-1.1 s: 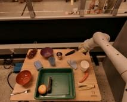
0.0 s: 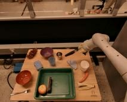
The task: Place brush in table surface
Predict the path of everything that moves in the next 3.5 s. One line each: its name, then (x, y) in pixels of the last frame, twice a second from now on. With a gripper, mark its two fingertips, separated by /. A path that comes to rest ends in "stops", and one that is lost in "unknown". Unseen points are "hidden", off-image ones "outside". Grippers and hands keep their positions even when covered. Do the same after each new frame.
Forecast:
black-handled dish brush: (76, 52) (76, 53) (76, 54) (77, 54) (77, 55) (77, 55) (77, 56) (77, 57)
robot's right gripper: (78, 49)/(78, 48) (77, 50)/(77, 49) (78, 51)/(78, 50) (78, 52)/(78, 51) (78, 52)/(78, 52) (78, 53)/(78, 52) (79, 57)/(78, 49) (79, 58)/(78, 49)

